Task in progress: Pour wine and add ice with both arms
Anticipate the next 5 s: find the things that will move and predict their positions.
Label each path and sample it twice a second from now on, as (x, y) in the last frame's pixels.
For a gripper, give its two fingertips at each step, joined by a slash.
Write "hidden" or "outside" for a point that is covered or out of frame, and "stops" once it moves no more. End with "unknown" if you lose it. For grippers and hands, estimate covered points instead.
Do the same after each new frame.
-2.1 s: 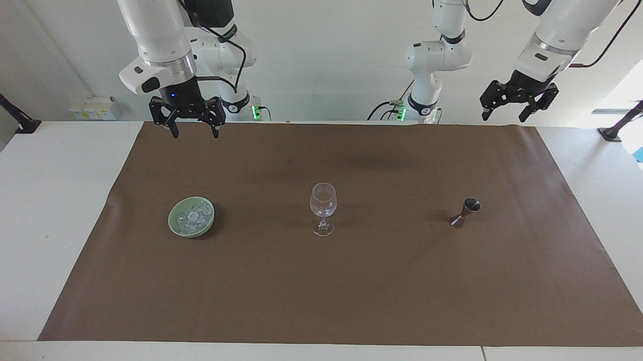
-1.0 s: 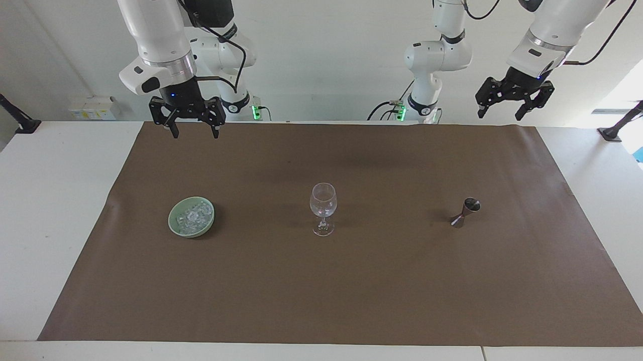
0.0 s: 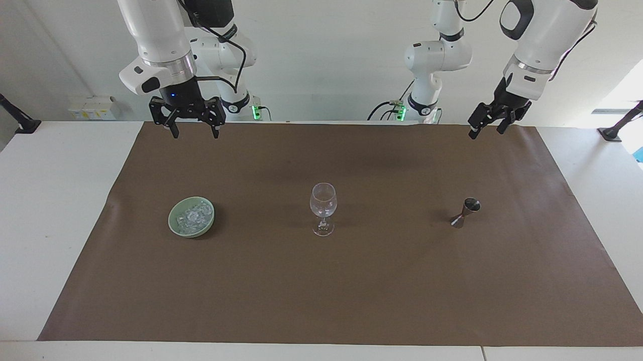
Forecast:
robot's left gripper: (473, 136)/(500, 132) (474, 153)/(484, 139) (496, 170)/(487, 148) (512, 183)/(494, 160) (510, 198)/(487, 176) (502, 202)/(479, 182) (496, 204)/(472, 186) (489, 214)/(463, 198) (480, 219)/(454, 203) stops

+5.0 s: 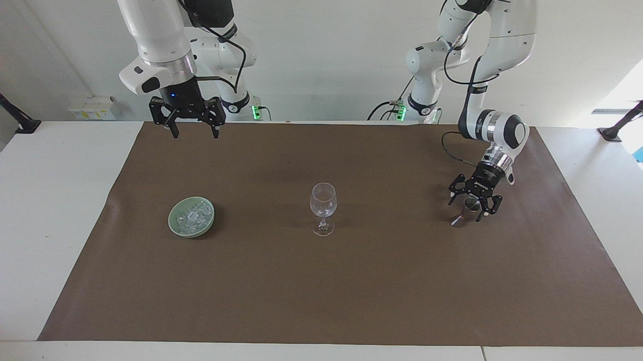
metal jigger: (465, 213) (465, 213) (465, 213) (464, 212) (466, 212) (465, 215) (446, 215) (413, 209) (387, 199) (365, 193) (351, 192)
robot's left gripper: (478, 221)/(452, 206) (469, 222)/(452, 212) (470, 222)/(455, 213) (466, 221)/(459, 216) (467, 221)/(461, 217) (468, 225)/(461, 222) (451, 227)/(444, 224) (415, 220)/(408, 217) (389, 210)/(382, 206) (367, 204)/(361, 200) (354, 203)/(348, 199)

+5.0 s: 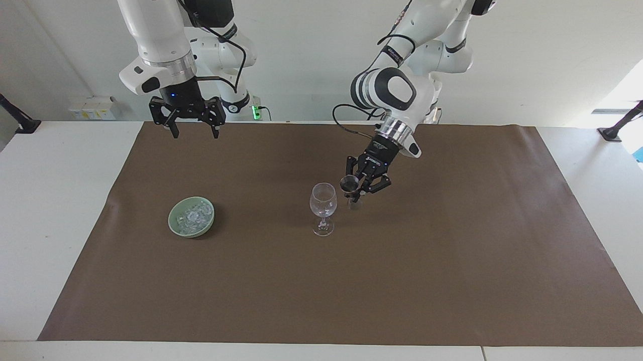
robot's left gripper: (354, 203)/(348, 199) (349, 205)/(343, 201) (347, 205)/(341, 201) (344, 204)/(339, 201) stops

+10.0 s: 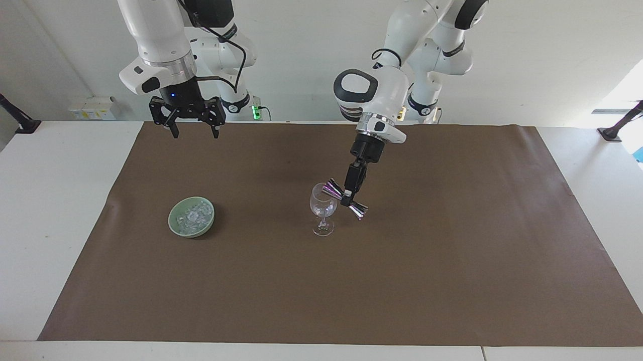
metal jigger: (345, 199) (344, 200) (344, 201) (344, 201) (344, 201) (343, 201) (344, 200) (353, 200) (370, 205) (395, 211) (419, 210)
robot's left gripper: (345, 207)/(346, 207) (345, 208)/(346, 209) (344, 208)/(346, 209) (344, 209)/(346, 209) (344, 209)/(346, 209) (343, 208)/(345, 209) (344, 208)/(346, 208) (354, 207)/(353, 207) (374, 214)/(369, 212) (402, 223)/(395, 221) (426, 224)/(418, 220)

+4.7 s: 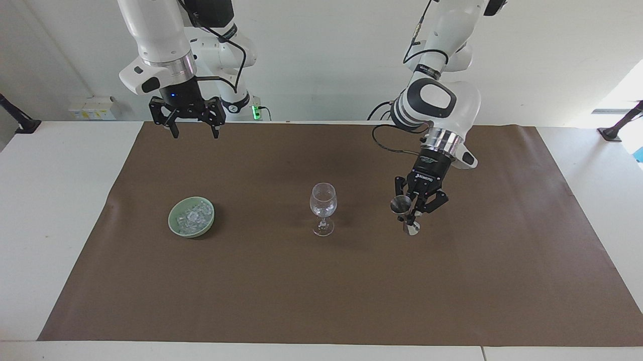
metal jigger: (405, 214) (428, 207) (452, 202) (471, 200) (476, 205) (476, 210) (473, 213) stops
robot's left gripper: (411, 225)/(403, 222) (433, 221)/(426, 217) (452, 213)/(445, 209) (474, 208)/(468, 203) (475, 215)/(470, 210) (476, 220)/(471, 216) (472, 223)/(467, 218) (470, 224)/(465, 219) (469, 224)/(464, 220) (471, 226)/(462, 218) (480, 228)/(457, 209)
robot's right gripper: (178, 135)/(215, 135) (178, 135)/(215, 135) (178, 135)/(215, 135) (178, 135)/(215, 135) (171, 136)/(208, 137) (158, 158)/(194, 159) (166, 190)/(199, 190) (172, 204)/(202, 204) (180, 215)/(206, 215) (183, 214)/(203, 215) (189, 215)/(196, 215)

